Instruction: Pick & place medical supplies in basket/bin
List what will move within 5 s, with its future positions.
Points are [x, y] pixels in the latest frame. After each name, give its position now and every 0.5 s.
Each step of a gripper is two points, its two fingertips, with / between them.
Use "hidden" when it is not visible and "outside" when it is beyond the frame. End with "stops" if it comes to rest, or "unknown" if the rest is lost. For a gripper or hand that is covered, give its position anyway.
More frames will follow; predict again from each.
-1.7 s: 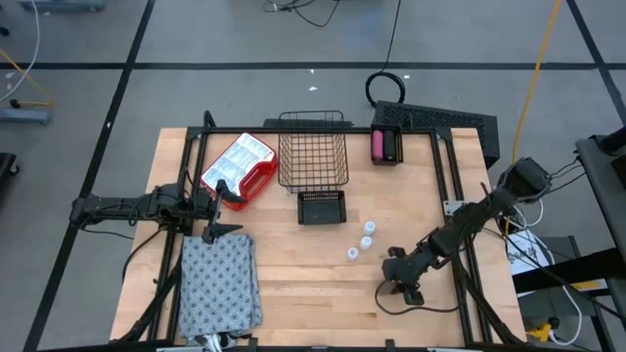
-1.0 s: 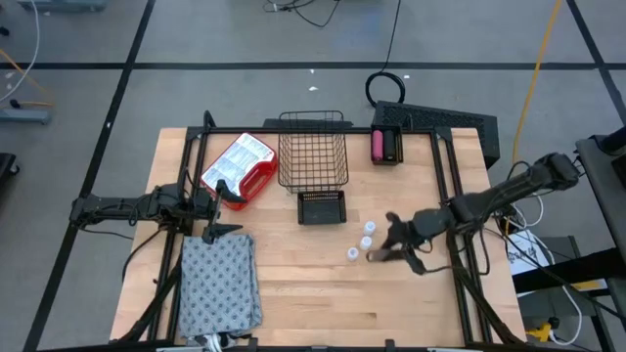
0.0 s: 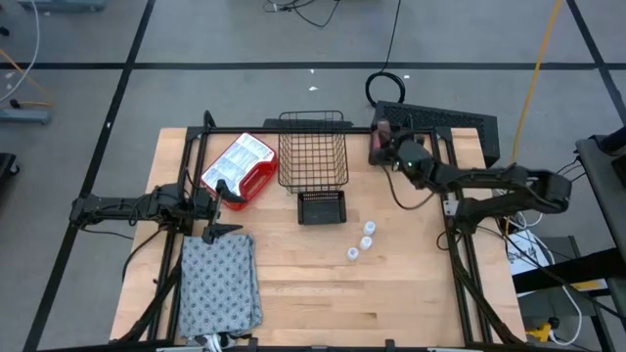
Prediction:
robot's right gripper: [379, 134]/[385, 133] [380, 137]/[386, 136] [380, 140]/[386, 139] [379, 140]/[387, 139] [379, 141]/[387, 139] [379, 141]/[388, 140] [378, 137]/[389, 133] [371, 153]/[379, 146] [370, 181]/[376, 172] [382, 222]/[384, 212] [380, 232]/[381, 224]

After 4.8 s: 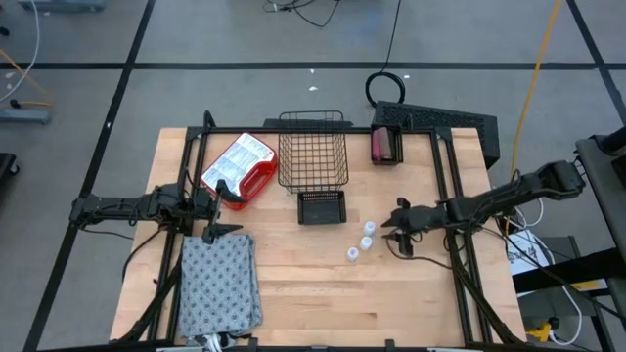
small white pill bottle: [369, 228] [369, 228] [369, 228] [369, 228] [369, 228] [369, 228] [368, 217] [367, 211] [365, 217] [361, 229] [358, 236]
robot's left gripper: [249, 202]/[243, 227] [249, 202]/[243, 227] [249, 202]/[243, 227] [249, 202]/[243, 227] [249, 202]/[243, 227] [249, 202]/[243, 227] [249, 202]/[243, 227] [249, 202]/[243, 227] [240, 189]/[234, 214] [237, 174]/[238, 196] [237, 170]/[239, 189]
robot's right gripper: [381, 236]/[381, 227] [379, 234]/[381, 221] [373, 235]/[374, 221] [368, 236]/[370, 222] [367, 236]/[368, 222] [367, 234]/[367, 225] [364, 220]/[365, 213] [362, 215]/[363, 208] [363, 216]/[363, 214] [369, 223]/[369, 223] [368, 234]/[368, 229]

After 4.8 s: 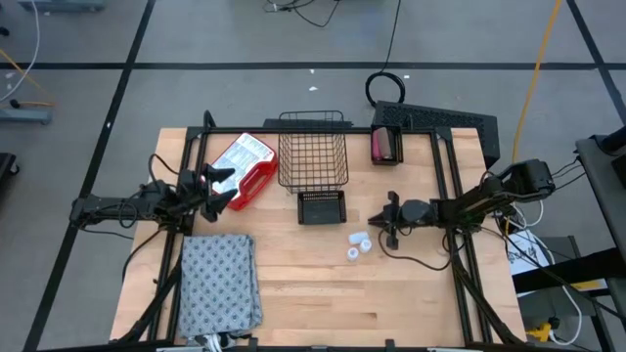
small white pill bottle: [365, 245] [365, 245] [363, 247] [362, 253] [361, 253] [361, 240] [363, 226] hidden hidden [360, 225] [360, 225]
robot's left gripper: [236, 170]/[238, 190] [238, 171]/[240, 191] [236, 168]/[240, 187] [232, 163]/[239, 179] [232, 163]/[239, 179] [241, 167]/[245, 182] [294, 183]/[300, 207] [353, 198]/[356, 224] [367, 212]/[367, 238] [366, 205]/[368, 230] [367, 209]/[369, 232]
robot's right gripper: [367, 222]/[367, 221] [374, 252]/[372, 240] [367, 259]/[364, 245] [360, 264]/[356, 251] [358, 260]/[355, 252] [359, 250]/[357, 242] [357, 230]/[357, 221] [358, 227]/[358, 218] [357, 223]/[357, 214] [356, 227]/[356, 218] [356, 228]/[356, 219]

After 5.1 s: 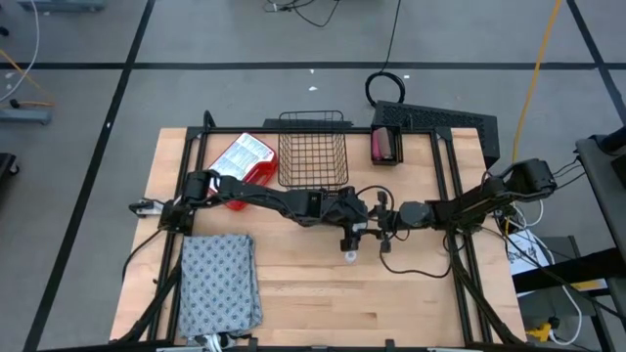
small white pill bottle: [360, 225] [360, 224] [339, 210] [317, 196] [311, 205] [313, 210] stops
robot's left gripper: [367, 211]/[369, 230] [367, 215]/[368, 226] [361, 211]/[362, 221] [322, 189]/[326, 197] [314, 200]/[319, 207] [316, 203]/[320, 210] [316, 201]/[322, 212] [315, 195]/[322, 207] [315, 191]/[322, 203] stops

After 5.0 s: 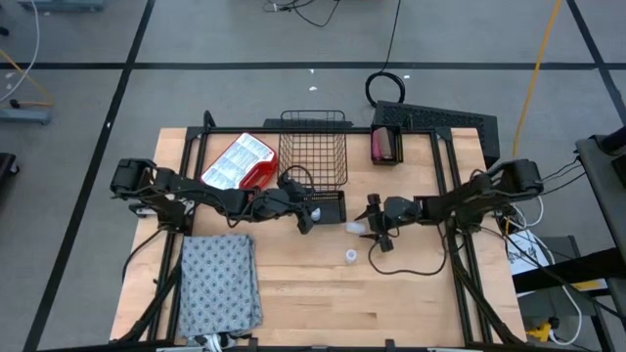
small white pill bottle: [356, 228] [355, 230] [355, 222] [355, 214] [355, 212] [355, 212] [355, 215] [351, 205] [345, 192] stops
robot's left gripper: [316, 190]/[323, 202] [316, 190]/[323, 202] [318, 194]/[324, 206] [330, 194]/[334, 209] [346, 202]/[349, 217] [350, 202]/[354, 225] [352, 203]/[355, 219] [356, 203]/[358, 212] [346, 189]/[346, 198] stops
robot's right gripper: [358, 235]/[355, 221] [357, 235]/[355, 222] [357, 231]/[356, 224] [356, 218]/[356, 210] [356, 217]/[355, 209] [355, 217]/[355, 209] [356, 220]/[355, 212] [356, 223]/[355, 209] [360, 215]/[362, 198] [354, 194]/[356, 178] [349, 194]/[350, 180]

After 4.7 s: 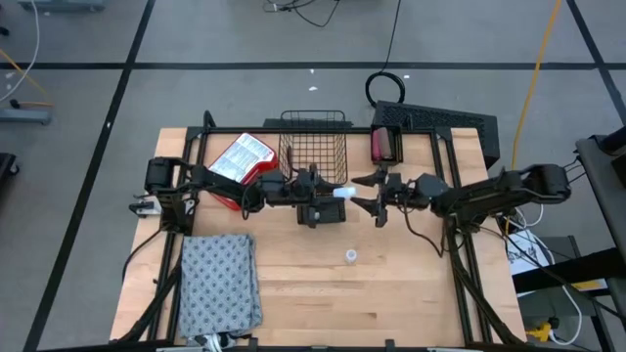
small white pill bottle: [344, 193] [344, 192] [343, 198] [330, 209] hidden hidden hidden hidden [332, 202] stops
robot's left gripper: [344, 190]/[345, 199] [344, 190]/[345, 199] [339, 189]/[339, 203] [318, 171]/[322, 186] [317, 174]/[322, 189] [317, 174]/[322, 189] [317, 174]/[322, 189] [317, 174]/[322, 189] [317, 175]/[322, 189] [313, 180]/[317, 194] [271, 176]/[276, 193]
robot's right gripper: [350, 196]/[352, 180] [349, 193]/[350, 184] [349, 198]/[349, 191] [330, 211]/[330, 203] [330, 209]/[330, 201] [331, 203]/[332, 195] [331, 204]/[332, 194] [331, 203]/[332, 193] [335, 218]/[335, 207] [345, 246]/[343, 235] [359, 245]/[357, 235]

